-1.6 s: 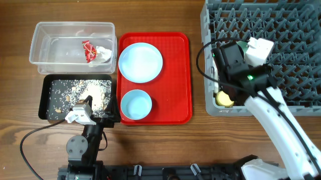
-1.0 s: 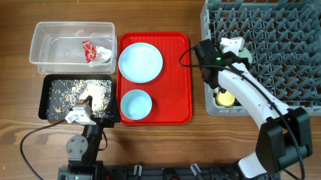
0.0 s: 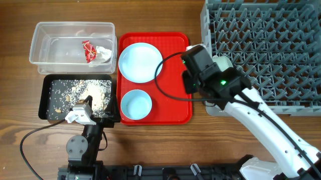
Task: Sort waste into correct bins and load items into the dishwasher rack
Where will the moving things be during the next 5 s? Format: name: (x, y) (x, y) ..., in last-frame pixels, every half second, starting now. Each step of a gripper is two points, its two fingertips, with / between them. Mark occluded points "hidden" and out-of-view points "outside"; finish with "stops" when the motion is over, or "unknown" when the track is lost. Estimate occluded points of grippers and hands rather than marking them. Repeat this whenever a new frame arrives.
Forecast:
light blue bowl: (136, 105) (146, 99) (157, 94) (187, 71) (230, 36) (244, 28) (232, 38) (221, 46) stops
light blue plate: (140, 62) (140, 62) (140, 62) (140, 62) (140, 62) (140, 62) (140, 62) (140, 62) (141, 63) (141, 64) (155, 61)
robot's right gripper: (184, 78)/(195, 75) (147, 107)/(154, 106) (161, 106)/(161, 106) (233, 48)/(233, 49) (257, 24)/(258, 24) (253, 29)/(253, 29) (229, 43)/(233, 40) (199, 63)/(211, 55) (158, 70)/(169, 70) (158, 73)/(161, 74) (175, 71)/(175, 71)

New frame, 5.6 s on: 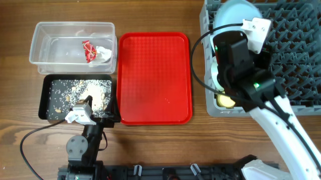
light blue plate: (238, 22) (261, 40) (255, 57) stops
robot's right gripper: (264, 40)/(264, 40) (277, 41)/(277, 41) (244, 41)/(255, 37) (180, 60)/(209, 49) (176, 88)/(204, 76) (234, 76)/(271, 71) (249, 85)/(283, 87) (225, 92)/(252, 91) (223, 92)/(249, 90) stops

